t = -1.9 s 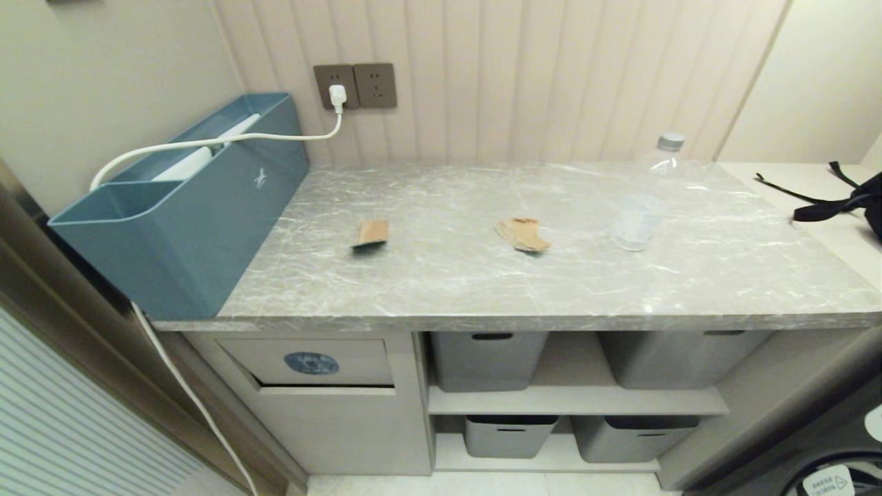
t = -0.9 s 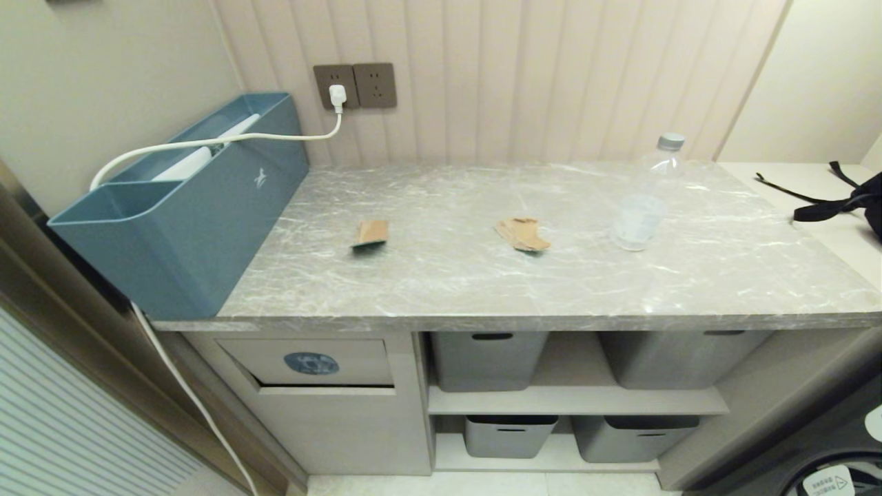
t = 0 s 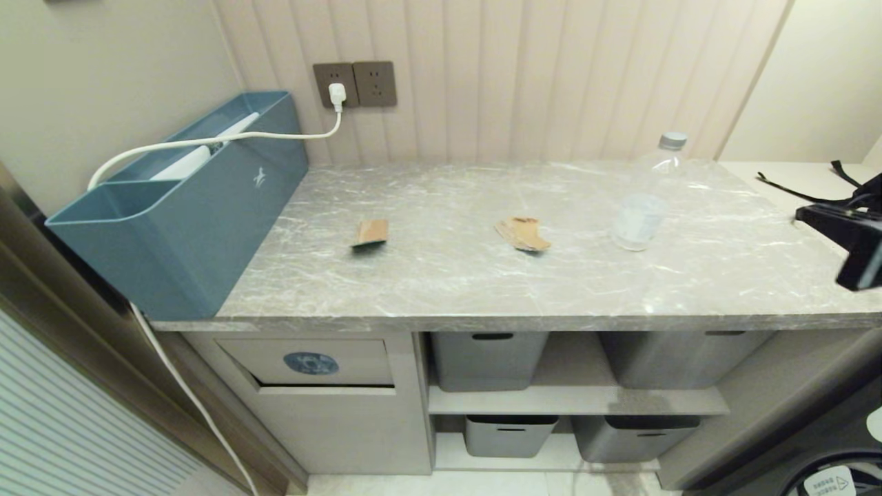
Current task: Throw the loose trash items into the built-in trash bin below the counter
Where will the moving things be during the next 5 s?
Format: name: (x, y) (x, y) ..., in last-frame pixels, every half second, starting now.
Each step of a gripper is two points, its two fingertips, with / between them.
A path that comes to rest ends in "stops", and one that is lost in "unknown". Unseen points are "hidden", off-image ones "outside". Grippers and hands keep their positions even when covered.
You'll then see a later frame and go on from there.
robot's right gripper: (814, 189)/(824, 188) (696, 166)/(741, 165) (658, 178)/(712, 173) (641, 177)/(697, 171) (634, 169)/(690, 164) (638, 170)/(696, 166) (642, 163)/(700, 159) (637, 155)/(694, 151) (633, 157)/(688, 153) (631, 155)/(686, 151) (642, 152)/(675, 149)

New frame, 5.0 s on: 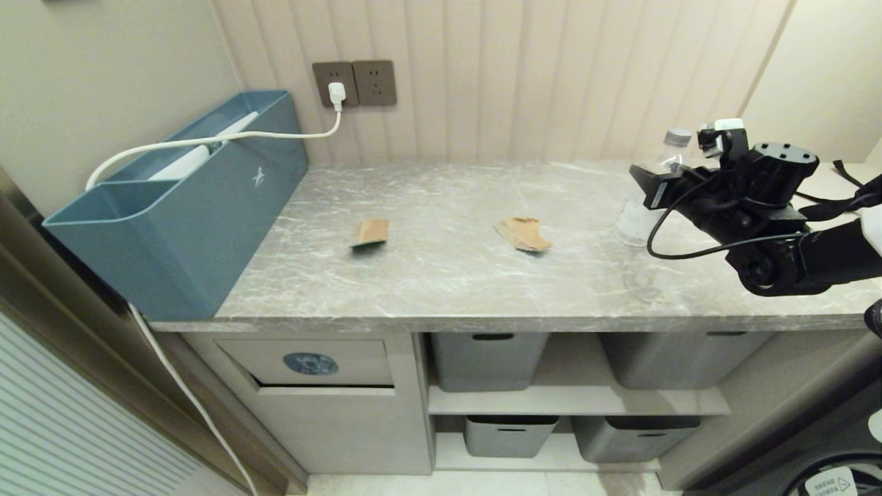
clear plastic bottle: (652, 189) (663, 166) (659, 151) (632, 145) (605, 139) (576, 160) (549, 208) (530, 234) (514, 243) (500, 252) (495, 249)
robot's left gripper: outside outside outside outside (65, 371)/(64, 373) (286, 307)/(298, 330) (408, 295)/(438, 338) (452, 271)/(494, 326) (493, 280)/(550, 351) (511, 279)/(580, 352) (520, 287)/(580, 338)
robot's right gripper: (642, 152)/(675, 149) (647, 138)/(676, 138) (671, 97)/(702, 106) (649, 87)/(679, 99) (576, 59)/(606, 76) (548, 91)/(576, 106) (512, 135)/(532, 146) (473, 169)/(496, 175) (459, 175)/(484, 180) (453, 168)/(480, 174) (444, 166)/(472, 172)

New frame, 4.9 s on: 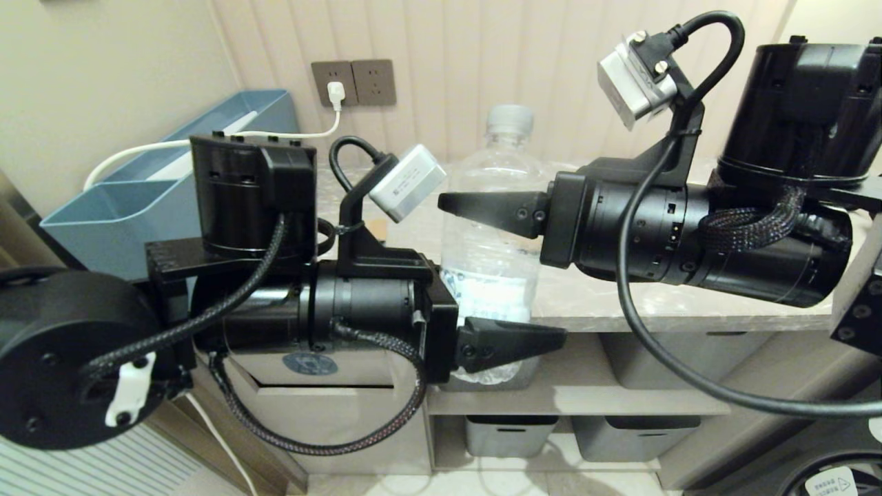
clear plastic bottle: (495, 249) (500, 249) (503, 259) (463, 251) (395, 230) (329, 223) (270, 270) (171, 339) (147, 417) (108, 462) (88, 472)
robot's left gripper: (517, 284)/(586, 343) (528, 295)/(571, 329) (524, 299)/(561, 327) (471, 272)/(503, 287) (402, 248)/(431, 254) (354, 247)/(383, 253) (299, 295)/(329, 306) (204, 347)/(240, 358) (166, 418)/(204, 432) outside outside
robot's right gripper: (444, 166)/(472, 173) (451, 164)/(479, 171) (456, 170)/(498, 179) (527, 173)/(573, 187) (670, 171)/(693, 184) outside outside outside outside outside outside

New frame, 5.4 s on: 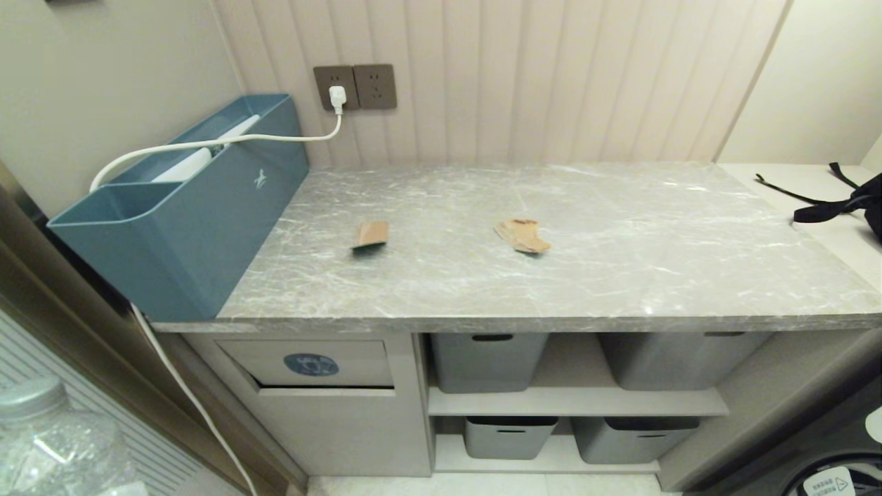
clear plastic bottle: (72, 479) (63, 453) (112, 431) (143, 440) (170, 444) (175, 417) (196, 375) (250, 333) (280, 290) (291, 278) (289, 277)
trash bin flap with blue sticker: (309, 362) (304, 357) (292, 333) (274, 302) (256, 271) (244, 249) (244, 249) (244, 249) (244, 249) (244, 247) (244, 242)
robot's left gripper: outside (107, 470)/outside (145, 441)/(186, 471) (178, 464)/(214, 493) (180, 467)/(216, 495) (184, 434)/(220, 462) (174, 378)/(208, 410) (225, 325)/(244, 361) (256, 272)/(275, 303) (259, 266)/(272, 298) (264, 261)/(274, 291)

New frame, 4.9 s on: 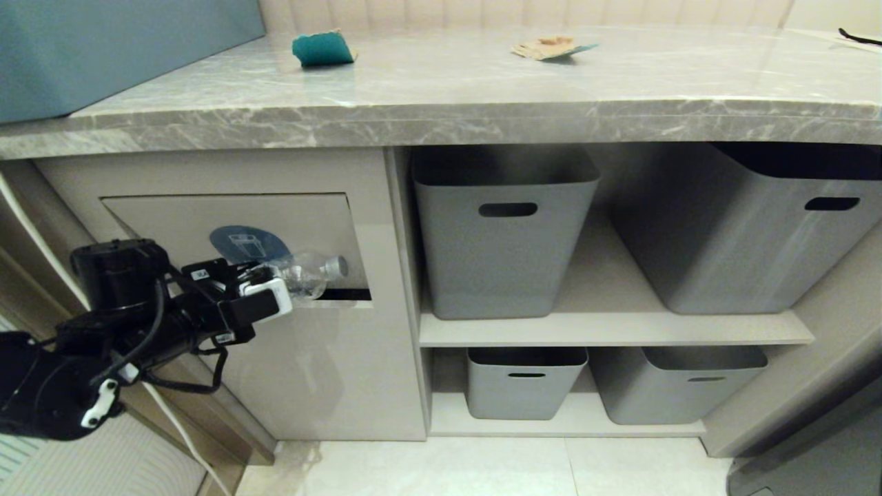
clear plastic bottle: (288, 280) (293, 271) (298, 262) (303, 255) (308, 257) (313, 259) (317, 260) (318, 260) hidden hidden hidden
trash bin flap with blue sticker: (244, 244) (245, 235) (246, 226) (247, 219) (247, 216) (247, 214) (247, 215) (244, 236) (244, 247) stops
robot's left gripper: (259, 265)/(270, 295) (273, 248)/(282, 278) (273, 242)/(282, 271) (277, 232)/(285, 260) (274, 225)/(284, 261) (267, 219)/(281, 268) (265, 217)/(280, 272) (249, 239)/(266, 302) (203, 263)/(229, 333) (148, 332)/(154, 342) (61, 377)/(63, 378)

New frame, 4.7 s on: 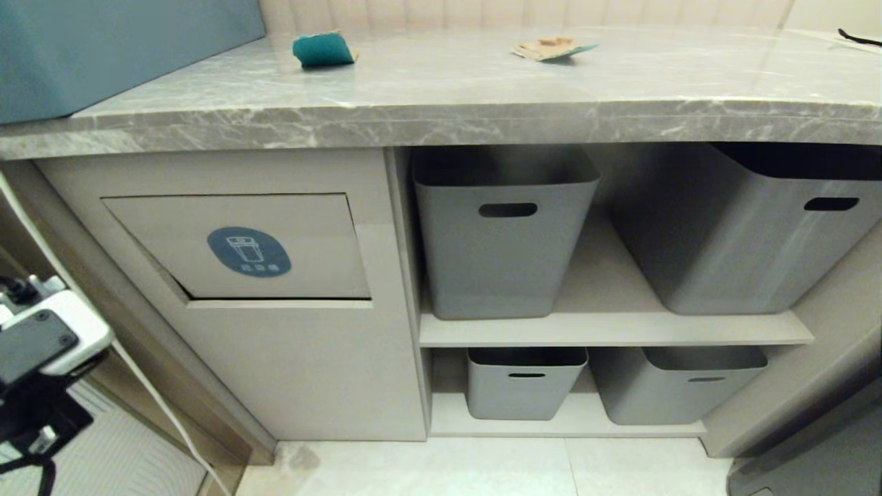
trash bin flap with blue sticker: (244, 249) (244, 249) (244, 249) (244, 249) (244, 249) (244, 249) (244, 249) (245, 250) (246, 253) (248, 255) (257, 271)
robot's left gripper: (102, 347)/(104, 349) (29, 412)/(32, 413) (24, 475)/(27, 474) (70, 468)/(73, 468) outside outside outside outside outside stops

